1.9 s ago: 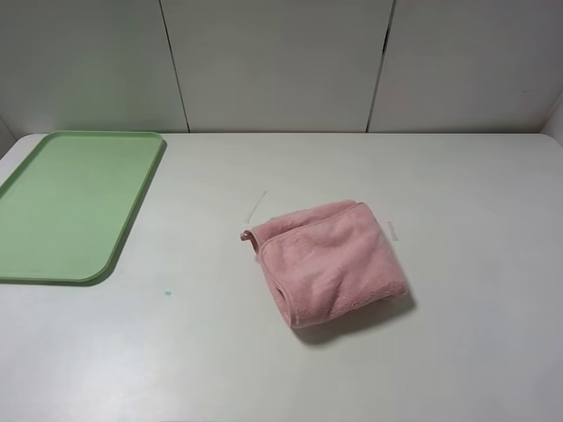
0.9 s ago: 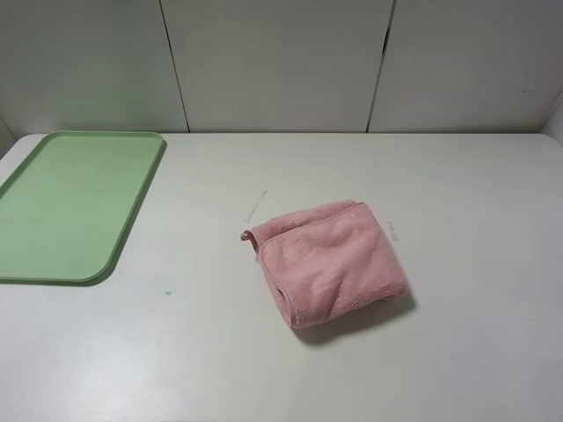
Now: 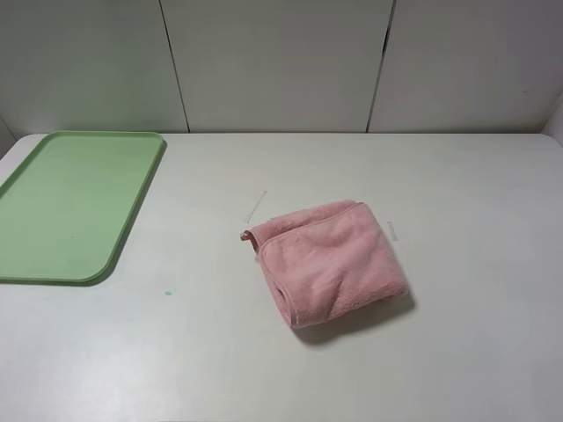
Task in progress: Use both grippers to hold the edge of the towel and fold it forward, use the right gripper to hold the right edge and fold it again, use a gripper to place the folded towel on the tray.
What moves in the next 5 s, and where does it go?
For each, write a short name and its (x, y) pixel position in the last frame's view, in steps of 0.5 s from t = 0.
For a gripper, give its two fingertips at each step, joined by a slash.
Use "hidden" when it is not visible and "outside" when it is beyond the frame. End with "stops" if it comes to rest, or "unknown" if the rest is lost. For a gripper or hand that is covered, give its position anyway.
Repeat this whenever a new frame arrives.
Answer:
left gripper: outside outside outside outside outside (193, 226)/(202, 209) (231, 237)/(242, 214) (269, 247)/(282, 219) (294, 255)/(308, 225) (300, 256)/(316, 233) (306, 257)/(323, 241)

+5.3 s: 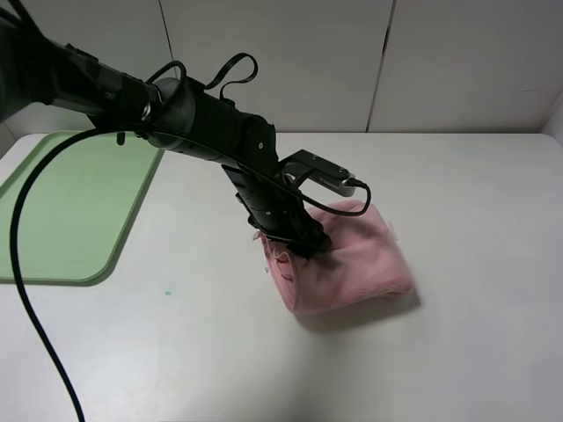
pink folded towel: (335, 259) (337, 257) (334, 258) (295, 235) (250, 210) (202, 185) (150, 155) (110, 181) (84, 193) (83, 195) (91, 193)
left gripper: (310, 258)/(328, 246) (305, 255)/(330, 256) (301, 253)/(326, 253) (263, 217)/(290, 213) (221, 192)/(247, 182) (179, 162)/(203, 147) (129, 125)/(150, 105) (85, 158)/(104, 142) (50, 179)/(70, 164) (47, 186)/(68, 171) (58, 186)/(80, 175)

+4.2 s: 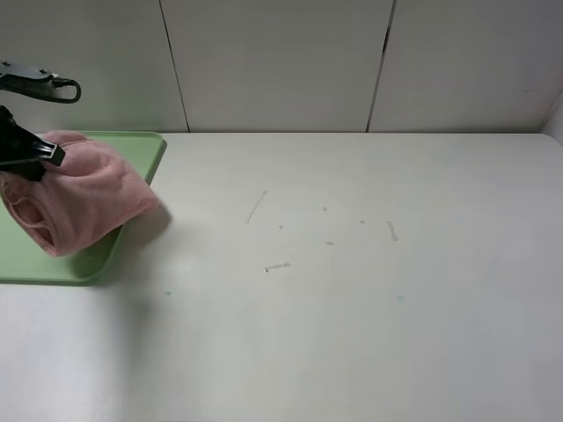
pink folded towel: (75, 193) (90, 198) (92, 189) (91, 192) (90, 195) stops
left gripper: (38, 180)/(59, 164) (56, 191)/(77, 178) (60, 180)/(83, 171) (66, 182)/(81, 167) (72, 184)/(78, 162) (67, 178)/(69, 152) (42, 170)/(41, 142) outside outside outside outside

